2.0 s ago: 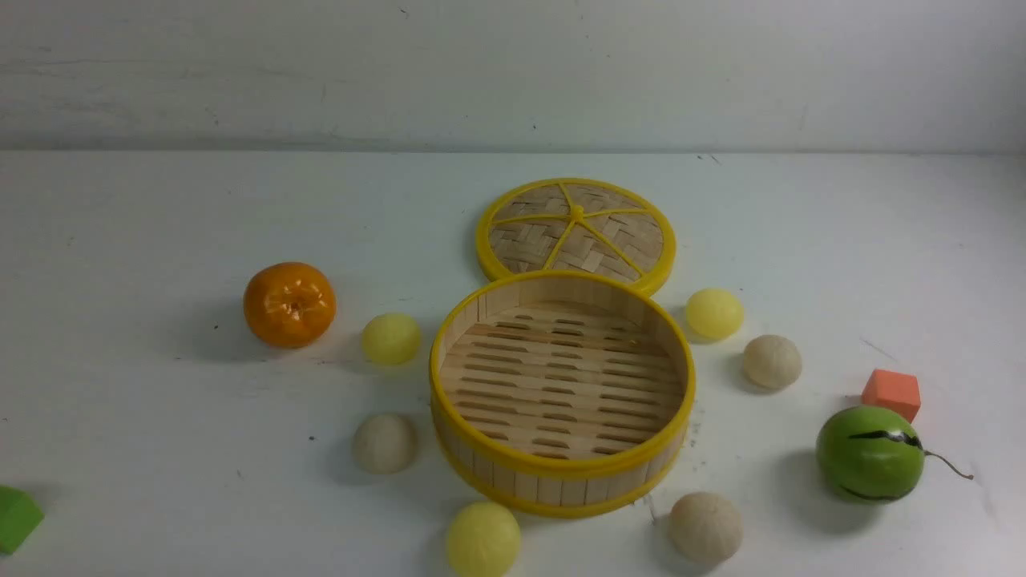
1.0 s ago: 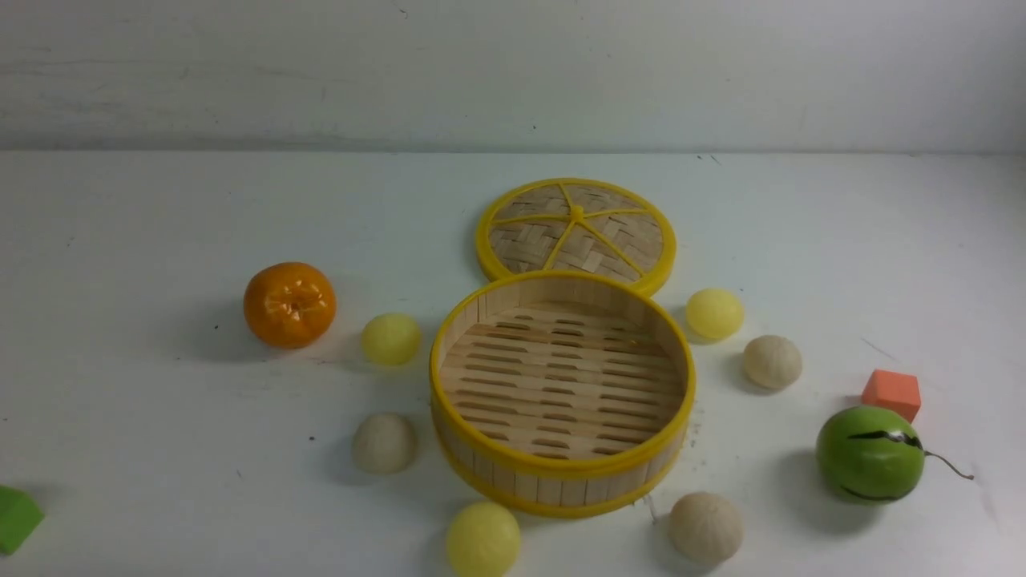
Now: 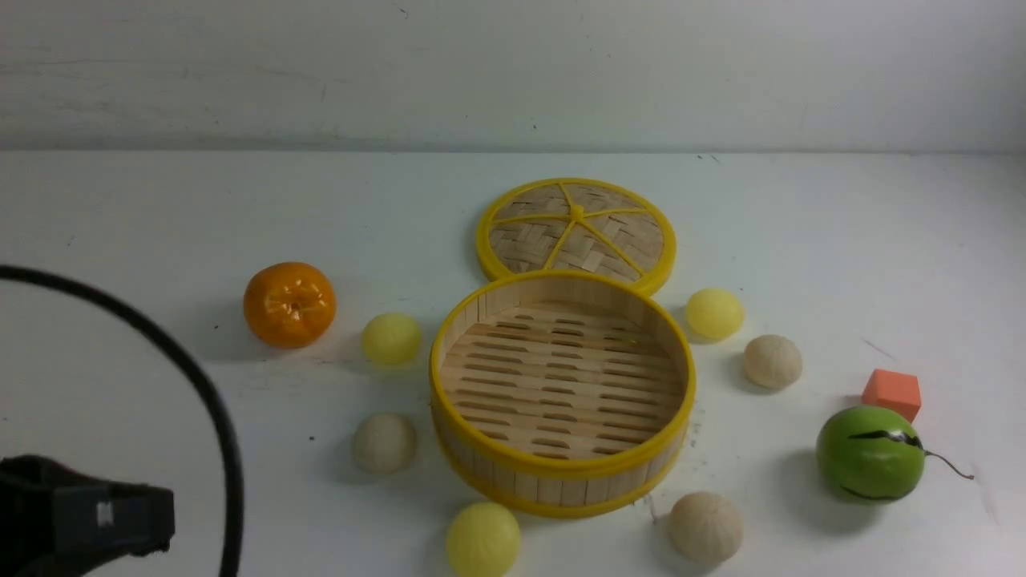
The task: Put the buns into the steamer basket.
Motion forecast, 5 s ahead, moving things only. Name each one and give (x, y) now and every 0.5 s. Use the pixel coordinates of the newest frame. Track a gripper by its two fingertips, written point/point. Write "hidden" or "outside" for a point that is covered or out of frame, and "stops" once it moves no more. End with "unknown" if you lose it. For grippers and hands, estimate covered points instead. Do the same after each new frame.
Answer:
white bun: (385, 442) (385, 442) (385, 442) (385, 443) (385, 446) (385, 448) (385, 448) (405, 413) (500, 294) (513, 321) (522, 327)
robot's left gripper: (147, 516)/(147, 516) (383, 448)/(383, 448) (384, 400)/(388, 401) (384, 414)/(404, 420) (386, 405)/(410, 412) (381, 416)/(409, 425) (386, 427)/(415, 435) (389, 422)/(389, 422) (521, 265)/(521, 265) (528, 307)/(535, 310) (469, 209)/(516, 223)

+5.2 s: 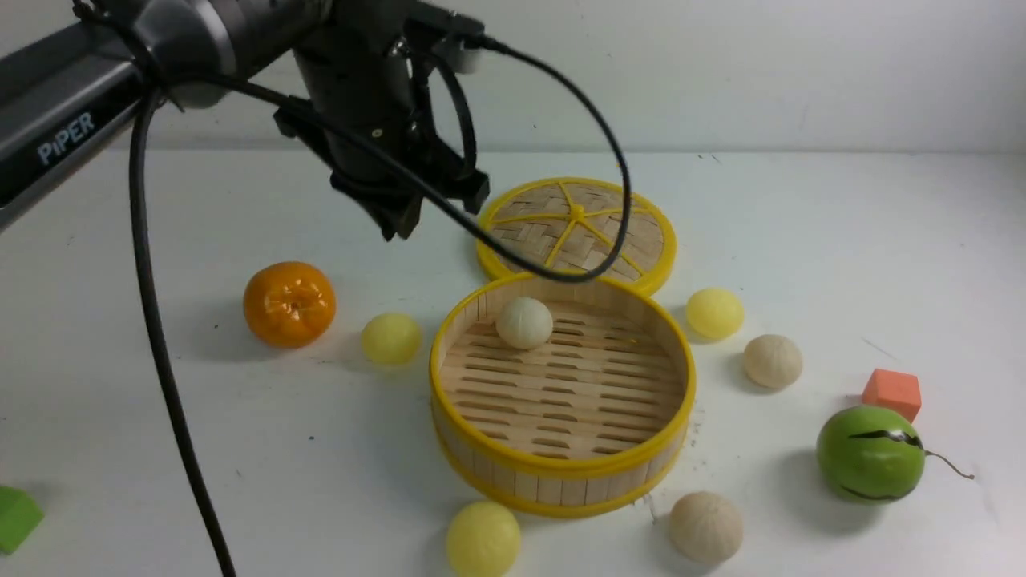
yellow bun: (391, 340) (391, 340) (391, 340) (433, 344) (474, 347) (516, 351) (484, 365) (475, 370) (478, 370) hidden hidden
robot's left gripper: (409, 209)/(422, 213) (384, 298)/(409, 306) (396, 303)/(421, 312) (395, 315)/(413, 321) (388, 279)/(388, 279) (536, 318)/(536, 318) (500, 348)/(500, 348) (480, 316)/(524, 342) (450, 439)/(450, 439) (495, 501)/(520, 512) (488, 507)/(525, 524)

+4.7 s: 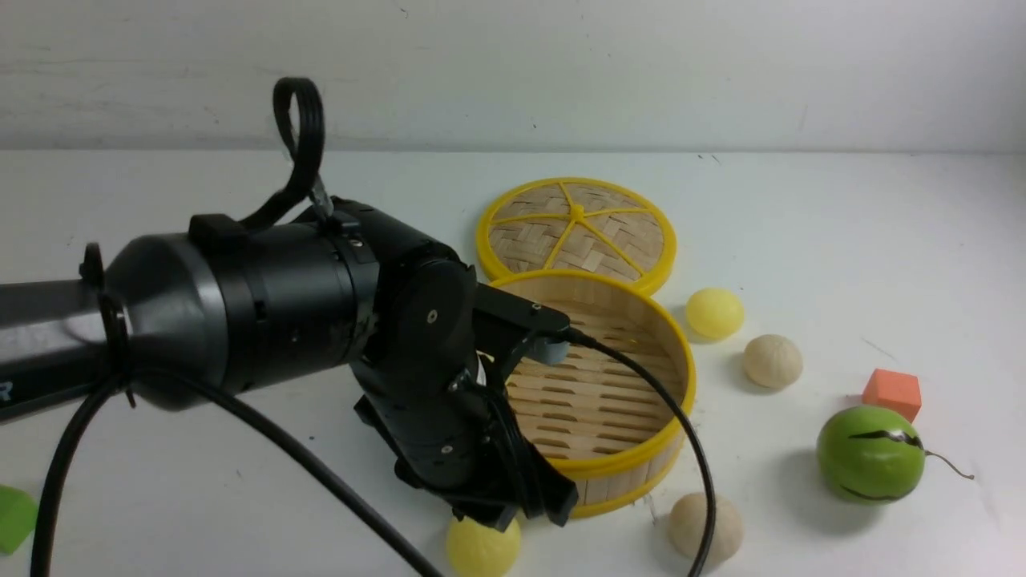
yellow bun: (483, 540) (481, 545) (479, 547) (483, 545) (484, 547) (454, 521) (522, 434) (533, 421) stops
robot's left gripper: (492, 494)/(528, 512) (483, 522)/(519, 540) (485, 530)/(519, 548) (485, 516)/(520, 534) (494, 520)/(521, 535) (470, 505)/(470, 505) (563, 389)/(563, 389) (557, 397)/(558, 397) (539, 353)/(595, 386) (438, 301)/(438, 301) (266, 500)/(266, 500)

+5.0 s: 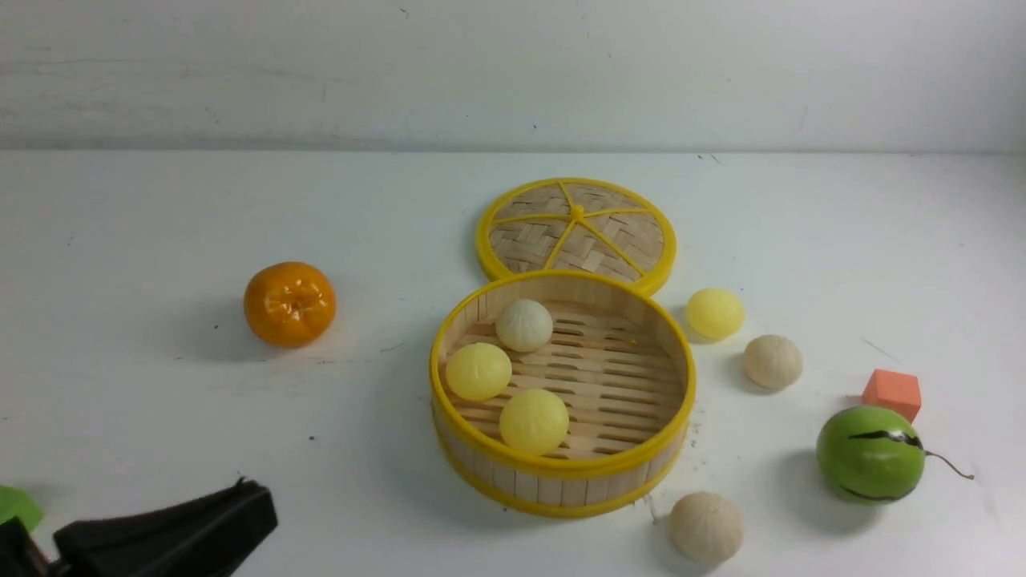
white bun: (705, 527) (705, 527) (705, 527) (705, 527) (703, 526) (709, 530) (627, 374) (594, 329) stops
robot's left gripper: (266, 500)/(266, 500) (227, 575)/(227, 575) outside outside stops
robot's right gripper: outside outside (911, 523)/(945, 519) (698, 518)/(738, 505) (678, 524)/(716, 509) (694, 523)/(703, 519) (639, 339)/(643, 337) (582, 317)/(588, 315) (575, 302)/(622, 290) (795, 337)/(843, 335) (750, 344)/(791, 345)

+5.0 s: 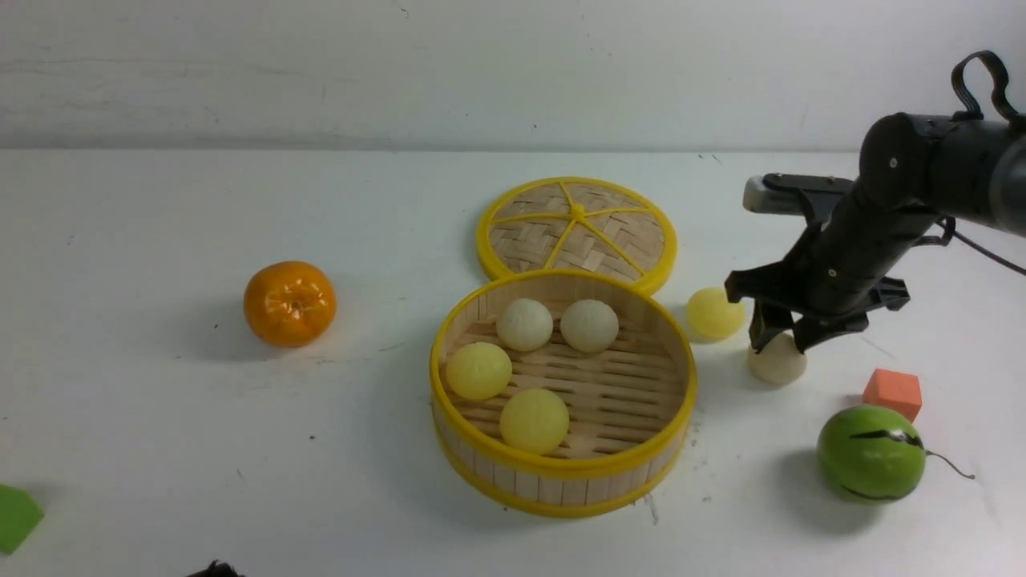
white bun: (776, 359) (773, 362) (782, 361) (700, 356) (633, 359) stops
robot's right gripper: (750, 344)/(791, 345) (760, 346)/(790, 345) (779, 342)/(783, 342) (645, 314)/(648, 313) (628, 343)/(635, 342) (641, 292)/(697, 282) (732, 294)/(773, 290) (698, 297)/(734, 296) (706, 302)/(724, 302) (701, 285)/(744, 282) (701, 295)/(726, 294)

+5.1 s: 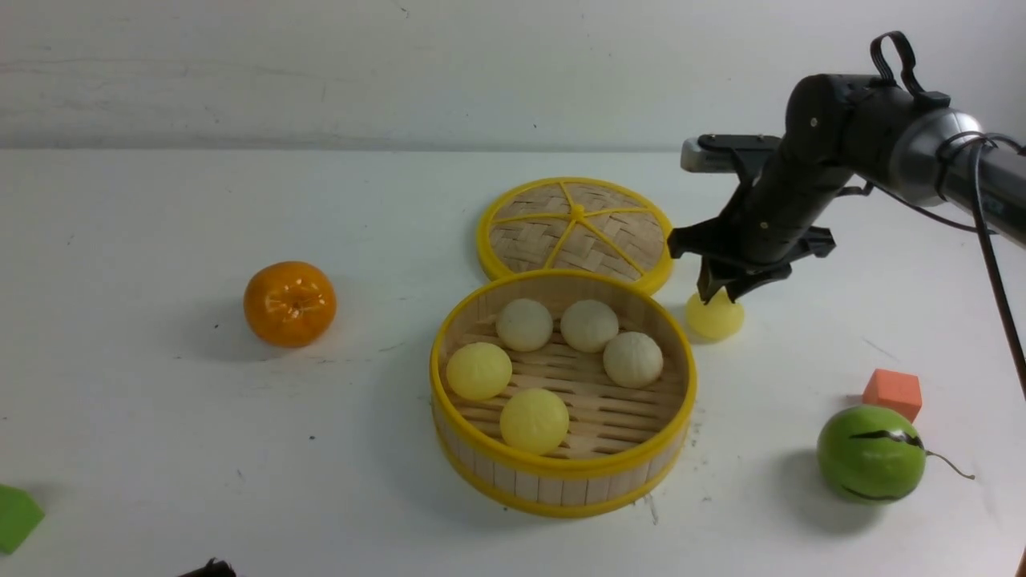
yellow bun: (713, 314) (713, 317) (717, 314) (678, 350) (639, 387) (616, 411) stops
robot's right gripper: (700, 296)/(726, 295) (702, 304)/(722, 304) (717, 298)/(718, 298) (674, 259)/(676, 259) (609, 394)/(611, 393) (603, 398)/(616, 393) (637, 345)/(674, 333) (854, 431)/(854, 431) (930, 430)/(932, 429) outside outside

